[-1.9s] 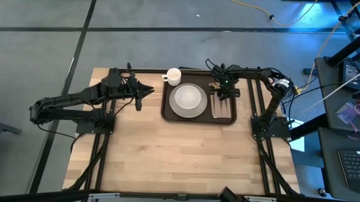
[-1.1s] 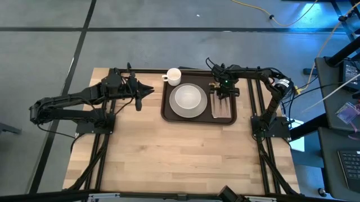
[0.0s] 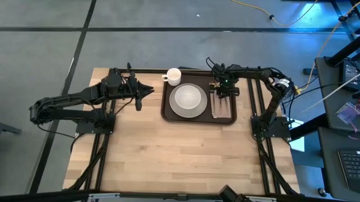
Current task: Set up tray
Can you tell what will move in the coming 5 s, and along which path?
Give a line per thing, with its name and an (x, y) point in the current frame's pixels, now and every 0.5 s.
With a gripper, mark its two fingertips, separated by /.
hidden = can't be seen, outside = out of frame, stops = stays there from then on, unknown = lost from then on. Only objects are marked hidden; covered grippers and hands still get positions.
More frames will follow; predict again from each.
robot's left gripper: (154, 88)/(154, 90) (154, 88)/(154, 90) (154, 88)/(154, 90) (154, 88)/(154, 90) (154, 88)/(154, 90) (153, 89)/(154, 91) (146, 86)/(147, 87) (139, 87)/(140, 88) (138, 90)/(139, 91) stops
robot's right gripper: (219, 98)/(220, 98) (219, 98)/(220, 98) (218, 98)/(220, 99) (217, 98)/(222, 99) (216, 90)/(222, 90) (216, 100)/(218, 97) (232, 116)/(229, 111) (241, 125)/(236, 119) (237, 121)/(233, 115) (234, 121)/(231, 115) (230, 124)/(227, 118)

